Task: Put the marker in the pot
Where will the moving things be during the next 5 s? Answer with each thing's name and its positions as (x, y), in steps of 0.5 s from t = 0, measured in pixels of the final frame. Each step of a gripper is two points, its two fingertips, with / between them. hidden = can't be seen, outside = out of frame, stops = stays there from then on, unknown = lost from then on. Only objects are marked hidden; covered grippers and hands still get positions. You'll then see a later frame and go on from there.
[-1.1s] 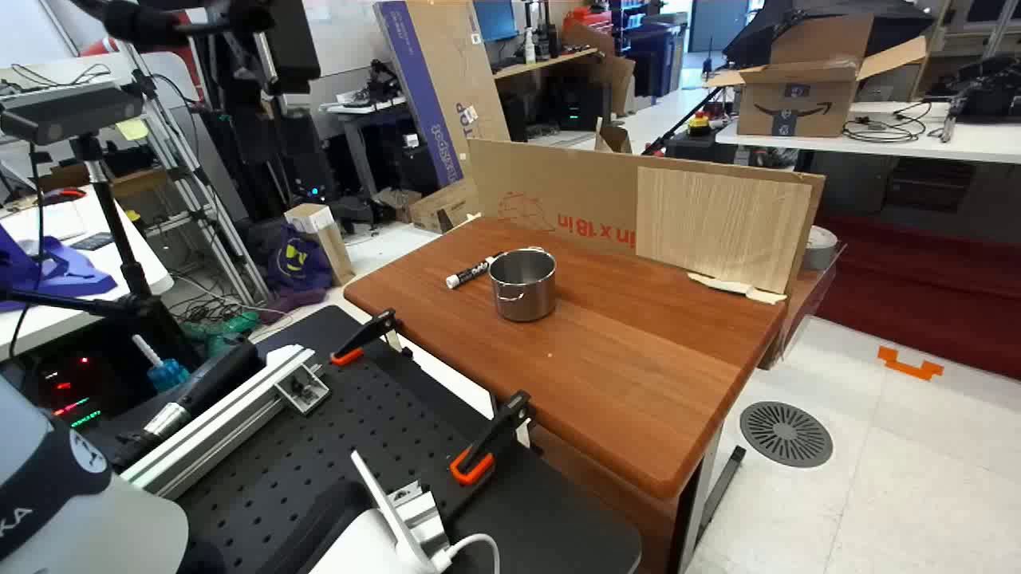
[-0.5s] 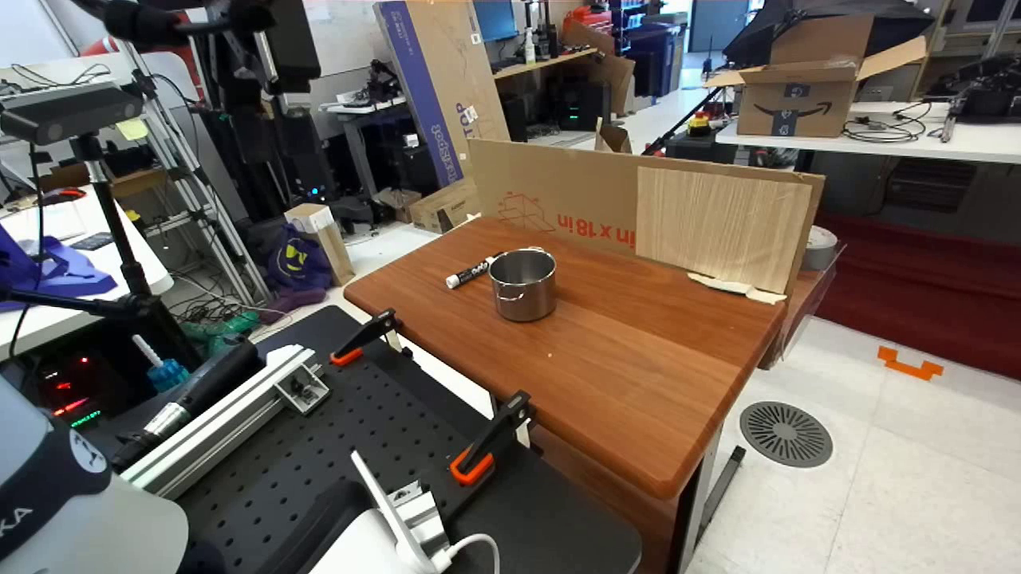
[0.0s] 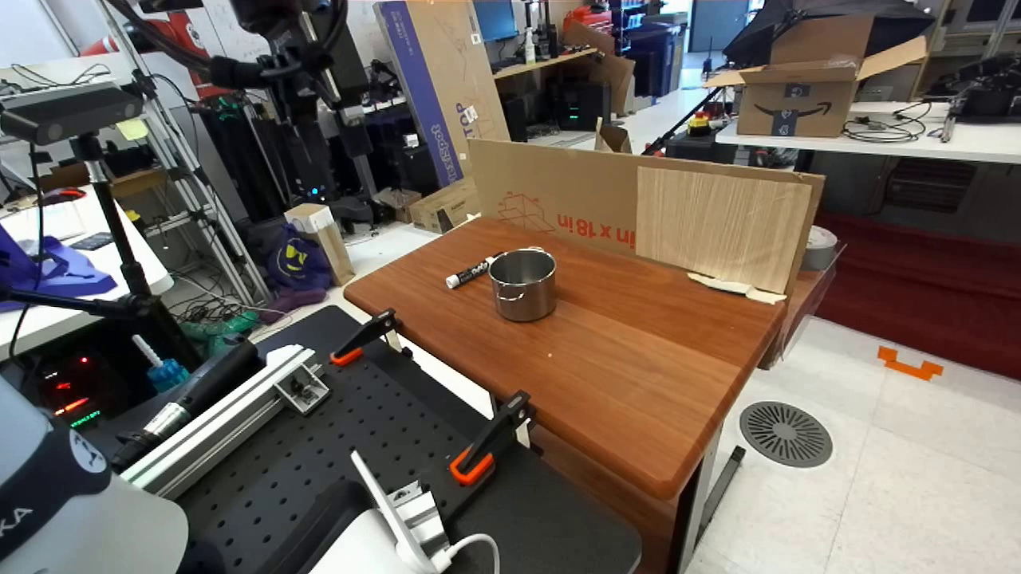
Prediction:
black and white marker: (475, 269) (475, 269) (475, 269) (475, 269) (475, 269) (475, 269) (472, 268) (466, 252) (473, 226) (513, 202) (529, 211)
gripper: (360, 153)/(323, 161) (434, 169)/(398, 166) (476, 209)/(442, 198) (487, 234)/(457, 221) (493, 251)/(466, 236) (502, 266)/(478, 252) (497, 262)/(488, 257) (491, 247)/(485, 244) (499, 220)/(493, 218) (555, 178)/(549, 176) (564, 193)/(561, 189)

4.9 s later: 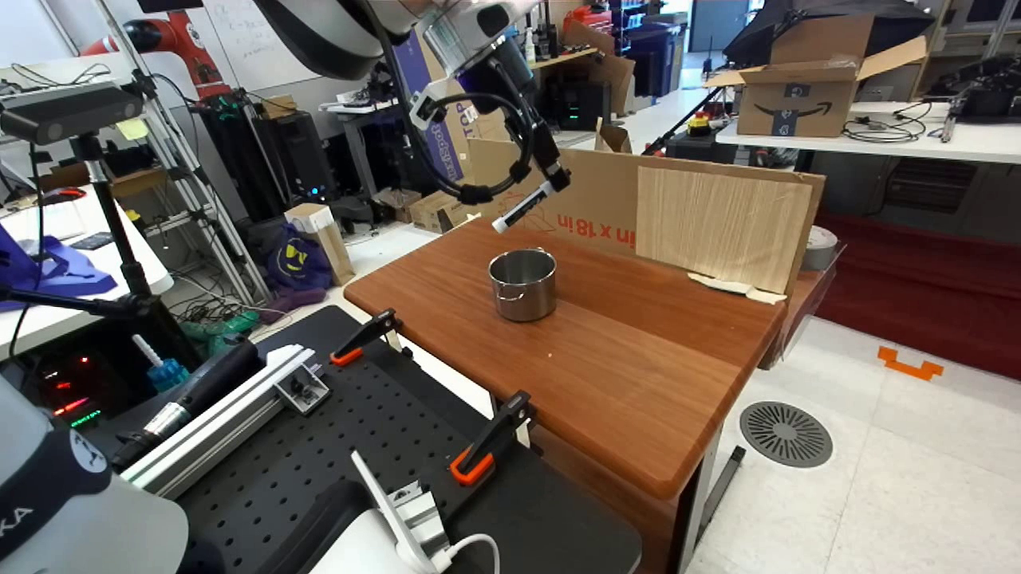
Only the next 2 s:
black and white marker: (528, 203) (530, 233) (531, 258) (532, 269) (533, 276)
gripper: (564, 185)/(560, 182) (565, 217)/(563, 213) (565, 245)/(563, 240) (566, 253)/(563, 241) (553, 229)/(546, 208)

